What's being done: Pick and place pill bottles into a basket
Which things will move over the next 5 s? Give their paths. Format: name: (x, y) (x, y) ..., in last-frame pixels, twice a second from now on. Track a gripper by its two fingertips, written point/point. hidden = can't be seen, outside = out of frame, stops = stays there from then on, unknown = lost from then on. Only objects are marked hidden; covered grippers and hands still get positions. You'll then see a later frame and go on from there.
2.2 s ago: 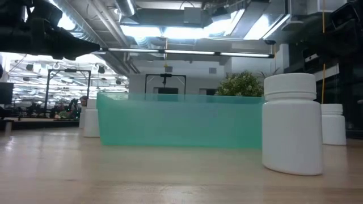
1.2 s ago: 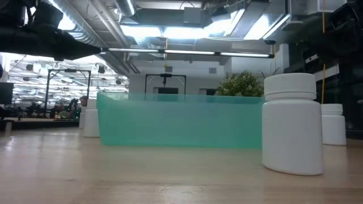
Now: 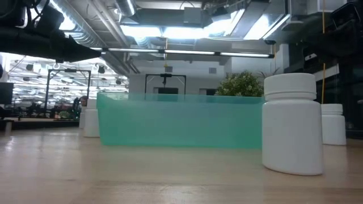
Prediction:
robot's left gripper: (100, 55)/(100, 55) (99, 56)/(101, 56) (96, 63)/(102, 62) (97, 57)/(108, 58) (94, 74)/(107, 75) (80, 84)/(93, 87) (80, 83)/(92, 86) (78, 86)/(93, 89) (82, 95)/(96, 98) (82, 101)/(95, 104) (83, 104)/(96, 107)
robot's right gripper: (305, 38)/(305, 39) (304, 38)/(303, 38) (298, 29)/(298, 29) (292, 32)/(291, 32) (291, 35)/(290, 35) (292, 39)/(291, 40) stops

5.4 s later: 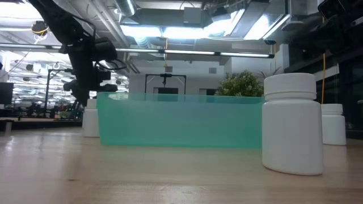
white pill bottle: (91, 116) (90, 116) (90, 116) (90, 116) (90, 116) (91, 116) (92, 116) (93, 115) (101, 107) (111, 95) (125, 79)
robot's left gripper: (91, 109)/(102, 111) (86, 112)/(98, 114) (85, 107)/(96, 109) (83, 109)/(95, 111) (84, 109)/(93, 111) (84, 109)/(94, 111) (86, 110)/(94, 111) (87, 110)/(94, 111) (96, 108)/(102, 108) (108, 88)/(111, 86) (125, 67)/(125, 63)
robot's right gripper: (293, 41)/(292, 41) (293, 41)/(292, 41) (293, 41)/(292, 41) (293, 41)/(292, 41) (293, 41)/(292, 41) (293, 41)/(292, 41) (293, 41)/(292, 41) (293, 41)/(292, 41) (293, 41)/(292, 41) (292, 39)/(291, 39) (287, 31)/(286, 31)

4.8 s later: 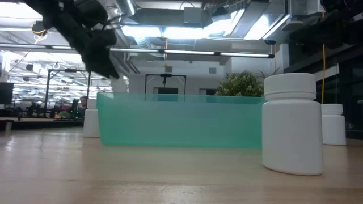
white pill bottle: (119, 86) (135, 70) (145, 69) (144, 87) (142, 97) (140, 105) (139, 111) (138, 113) stops
robot's left gripper: (116, 79)/(118, 77) (133, 65)/(132, 62) (145, 62)/(141, 59) (145, 81)/(141, 79) (147, 97)/(144, 96) (147, 99)/(144, 99) (148, 103)/(145, 103) (148, 108)/(145, 108) (147, 107)/(145, 109) (147, 105)/(145, 107) (139, 84)/(135, 86)
robot's right gripper: (290, 33)/(289, 34) (286, 26)/(285, 27) (286, 27)/(285, 27) (286, 27)/(286, 28) (287, 29)/(286, 30) (285, 35)/(284, 35) (285, 40)/(285, 40) stops

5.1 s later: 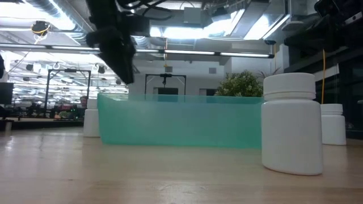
white pill bottle: (94, 118) (94, 118) (94, 118) (94, 118) (94, 118) (94, 118) (94, 118) (95, 118) (97, 118) (97, 108) (104, 77)
robot's left gripper: (130, 82)/(127, 83) (113, 66)/(108, 65) (103, 66)/(99, 63) (106, 73)/(98, 71) (102, 79)/(93, 74) (98, 97)/(89, 96) (100, 103)/(92, 104) (102, 105)/(95, 106) (103, 108)/(98, 109) (98, 104)/(92, 105) (105, 68)/(99, 67)

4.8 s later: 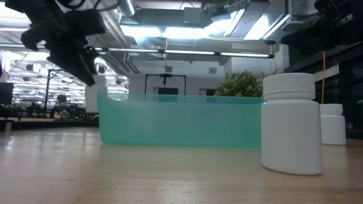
white pill bottle: (96, 93) (116, 53) (127, 76) (137, 99) (140, 114) (138, 117) stops
robot's left gripper: (99, 85)/(93, 84) (115, 47)/(109, 44) (130, 59)/(123, 56) (143, 85)/(137, 85) (142, 105)/(136, 106) (139, 106)/(132, 104) (139, 106)/(131, 104) (138, 106)/(130, 104) (137, 88)/(128, 86) (120, 57)/(116, 56) (122, 51)/(122, 51)
robot's right gripper: (282, 38)/(281, 39) (281, 38)/(281, 38) (281, 34)/(280, 34) (281, 32)/(280, 32) (281, 32)/(280, 32) (281, 32)/(280, 32) (281, 32)/(280, 32) (281, 32)/(280, 32) (281, 32)/(280, 32) (281, 36)/(281, 36) (289, 47)/(289, 47)

